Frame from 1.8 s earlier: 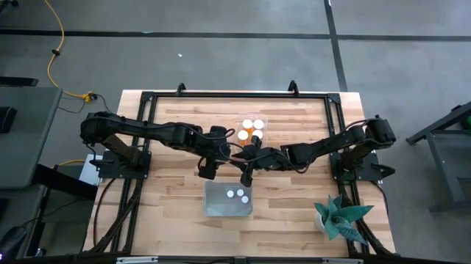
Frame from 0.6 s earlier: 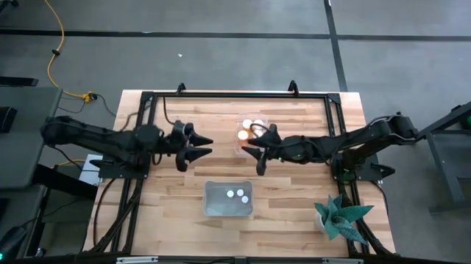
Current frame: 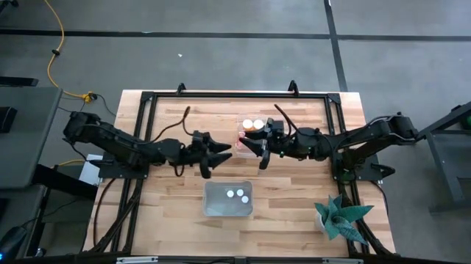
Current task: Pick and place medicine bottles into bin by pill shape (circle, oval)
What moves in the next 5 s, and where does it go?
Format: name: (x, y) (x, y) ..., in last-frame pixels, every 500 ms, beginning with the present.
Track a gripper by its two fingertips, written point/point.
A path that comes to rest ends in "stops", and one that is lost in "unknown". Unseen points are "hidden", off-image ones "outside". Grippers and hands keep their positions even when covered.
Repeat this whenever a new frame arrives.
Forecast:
small pink medicine bottle with white cap: (241, 143) (241, 140) (241, 141) (241, 142) (240, 143) (233, 148) (226, 154) (231, 154) (231, 154) (232, 154) (238, 154)
robot's left gripper: (232, 147)/(232, 155) (245, 146)/(246, 157) (247, 146)/(247, 157) (246, 143)/(247, 153) (247, 145)/(247, 151) (242, 150)/(242, 156) (226, 155)/(225, 161) (229, 154)/(228, 160) (230, 153)/(229, 159) (230, 153)/(229, 160) (227, 148)/(226, 156)
robot's right gripper: (239, 138)/(240, 133) (239, 142)/(239, 137) (239, 143)/(239, 138) (239, 143)/(239, 138) (239, 144)/(239, 139) (240, 147)/(241, 140) (243, 164)/(243, 153) (233, 162)/(234, 150) (231, 159)/(231, 149) (231, 157)/(231, 152) (237, 155)/(237, 150)

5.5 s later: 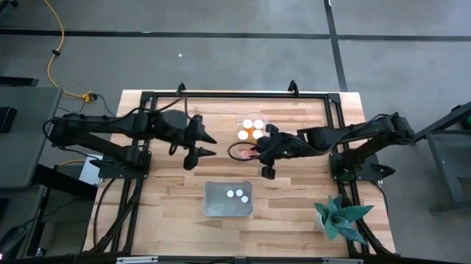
small pink medicine bottle with white cap: (248, 154) (238, 148) (225, 133) (225, 129) (226, 126) (224, 119) (224, 117) (224, 116) (225, 115) (226, 116) (236, 129)
robot's left gripper: (216, 144)/(216, 154) (209, 132)/(209, 138) (219, 119)/(219, 124) (218, 117)/(217, 121) (224, 116)/(224, 122) (221, 113)/(220, 118) (219, 111)/(218, 115) (217, 106)/(216, 110) stops
robot's right gripper: (250, 155)/(250, 151) (242, 148)/(242, 144) (228, 134)/(229, 131) (227, 131)/(228, 128) (223, 128)/(224, 125) (226, 121)/(227, 118) (227, 119)/(228, 116) (227, 117)/(228, 114) (227, 116)/(228, 113) (227, 117)/(229, 112) (231, 115)/(234, 106)

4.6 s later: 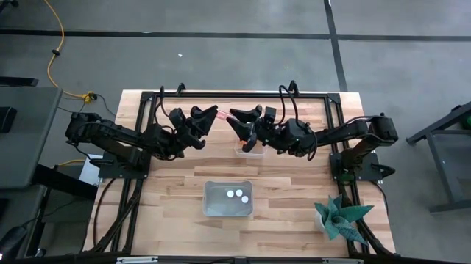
small pink medicine bottle with white cap: (227, 117) (239, 133) (250, 147) (252, 148) (252, 148) (252, 149) (252, 150) (252, 152) hidden hidden (243, 146)
robot's left gripper: (217, 107)/(217, 110) (216, 107)/(216, 111) (216, 118)/(217, 122) (218, 123)/(219, 127) (202, 121)/(203, 123) stops
robot's right gripper: (227, 117)/(230, 110) (235, 113)/(239, 104) (259, 106)/(263, 95) (254, 116)/(259, 108) (244, 148)/(250, 143) (245, 150)/(252, 146) (247, 152)/(254, 148) (247, 153)/(253, 149) (250, 150)/(253, 148) (249, 150)/(252, 148) (246, 143)/(249, 141)

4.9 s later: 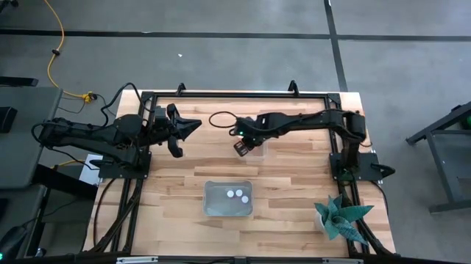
small pink medicine bottle with white cap: (244, 147) (238, 142) (236, 147) (236, 148) (236, 148) (235, 148) (235, 149) (233, 150) (218, 158) hidden hidden
robot's left gripper: (202, 122)/(202, 122) (207, 130)/(207, 133) (227, 140)/(228, 153) (230, 142)/(231, 155) (230, 142)/(231, 153) (232, 145)/(232, 151) (233, 147)/(233, 152) (232, 147)/(232, 152) (218, 144)/(218, 148) (214, 186)/(213, 191) (219, 193)/(216, 197)
robot's right gripper: (247, 144)/(250, 142) (236, 145)/(237, 141) (232, 149)/(233, 145) (231, 152)/(232, 147) (231, 152)/(232, 148) (231, 152)/(232, 148) (232, 153)/(232, 149) (233, 155)/(234, 144) (245, 149)/(246, 138) (263, 141)/(265, 130) (264, 141)/(266, 130)

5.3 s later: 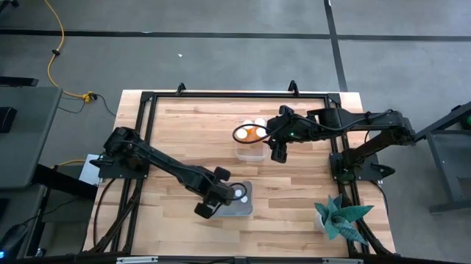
robot's left gripper: (220, 194)/(218, 199) (222, 192)/(217, 200) (215, 162)/(213, 175) (184, 131)/(184, 132) (177, 139)/(177, 139) (181, 147)/(181, 147) (183, 152)/(183, 152) stops
robot's right gripper: (264, 141)/(266, 130) (263, 141)/(266, 130) (262, 141)/(264, 130) (260, 142)/(263, 131) (258, 143)/(258, 142) (258, 148)/(258, 148) (275, 155)/(275, 155) (295, 152)/(295, 152) stops

